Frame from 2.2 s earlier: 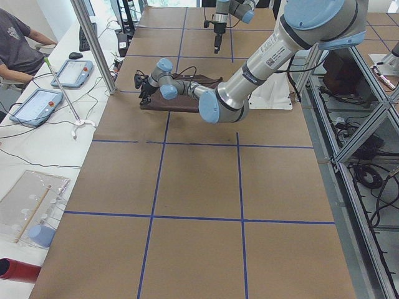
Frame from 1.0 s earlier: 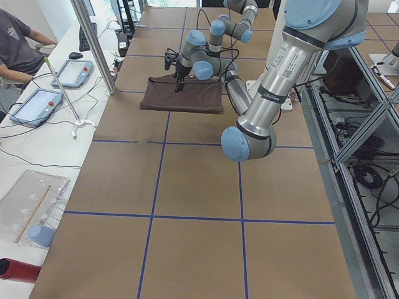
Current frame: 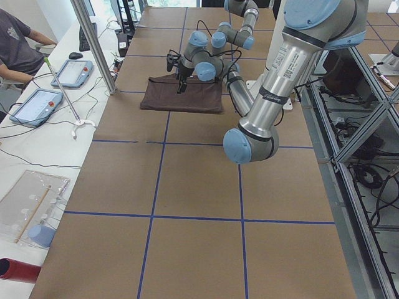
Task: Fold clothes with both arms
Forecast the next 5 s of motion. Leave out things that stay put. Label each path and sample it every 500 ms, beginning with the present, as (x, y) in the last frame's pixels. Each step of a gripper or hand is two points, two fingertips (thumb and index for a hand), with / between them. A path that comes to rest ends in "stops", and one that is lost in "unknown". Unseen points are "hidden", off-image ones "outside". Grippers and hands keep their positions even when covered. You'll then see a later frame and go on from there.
robot's right gripper: (216, 83)/(216, 73) (217, 81)/(216, 71) (215, 76)/(214, 66) (214, 74)/(212, 65) (211, 81)/(209, 71) (212, 83)/(210, 73) stops

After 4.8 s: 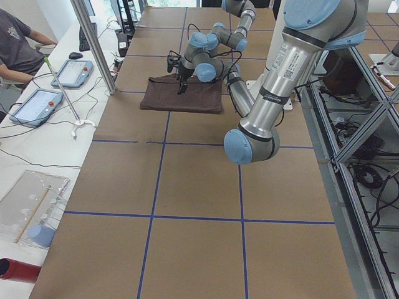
robot's left gripper: (179, 94)/(178, 81) (179, 94)/(178, 81) (179, 94)/(178, 81) (179, 93)/(178, 80) (179, 93)/(178, 80) (189, 96)/(187, 83) (214, 105)/(208, 94) (224, 112)/(217, 102) (223, 114)/(217, 105) (221, 113)/(217, 108) (219, 110)/(219, 110)
robot's right gripper: (214, 83)/(212, 73) (215, 83)/(213, 73) (213, 81)/(212, 72) (212, 80)/(211, 70) (209, 72)/(208, 63) (206, 67)/(205, 58) stops

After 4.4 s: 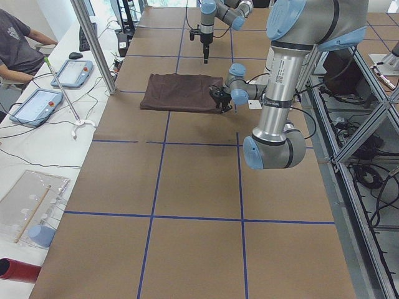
robot's left gripper: (222, 113)/(217, 107) (219, 111)/(219, 110) (220, 106)/(219, 106) stops
robot's right gripper: (206, 64)/(206, 57) (206, 64)/(206, 57) (209, 67)/(211, 60) (214, 78)/(221, 73) (215, 83)/(224, 78) (216, 85)/(225, 80) (216, 86)/(225, 81) (216, 86)/(225, 81) (216, 86)/(223, 82) (216, 86)/(221, 83) (218, 85)/(219, 84)

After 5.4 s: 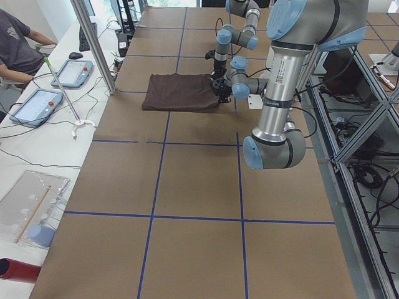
dark brown shirt: (183, 93) (192, 94) (198, 96) (199, 97) (193, 97) (187, 98) (181, 97) (175, 96) stops
robot's left gripper: (220, 103)/(220, 102) (226, 99)/(226, 98) (240, 96)/(240, 95) (236, 91)/(236, 90) (208, 88)/(208, 87) (188, 96)/(187, 96) (182, 99)/(182, 98) (152, 105)/(151, 102) (144, 111)/(140, 99) (144, 118)/(144, 105) (141, 147)/(147, 132)
robot's right gripper: (217, 84)/(217, 84) (220, 81)/(220, 81) (231, 81)/(231, 81) (224, 79)/(224, 78) (203, 75)/(203, 74) (186, 80)/(186, 80) (179, 83)/(179, 83) (159, 78)/(161, 77) (148, 70)/(155, 65) (148, 49)/(154, 43) (166, 19)/(167, 14)

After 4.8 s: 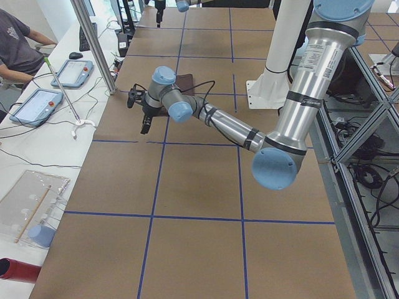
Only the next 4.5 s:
hand on the left: (34, 77)/(31, 83) (34, 77)/(31, 83) (34, 77)/(31, 83) (34, 77)/(31, 83) (36, 75)/(33, 80) (37, 73)/(36, 78) (40, 69)/(41, 75) (44, 63)/(47, 71) (47, 57)/(54, 67) (45, 57)/(51, 66)
hand on the right: (54, 44)/(57, 45) (53, 44)/(56, 46) (52, 45)/(56, 47) (47, 42)/(50, 43) (30, 28)/(31, 27) (13, 15)/(11, 10) (20, 24)/(19, 20) (35, 39)/(36, 38) (50, 55)/(53, 57) (49, 55)/(53, 57)
robot's left gripper: (142, 134)/(146, 120) (142, 176)/(152, 159) (150, 201)/(160, 182) (164, 226)/(171, 204) (168, 223)/(175, 202) (176, 214)/(184, 193) stops
robot's right gripper: (160, 27)/(162, 22) (179, 10)/(179, 6) (194, 8)/(194, 5) (197, 7)/(198, 3) (200, 8)/(201, 4) (202, 9)/(202, 5) (202, 6)/(202, 2) stops

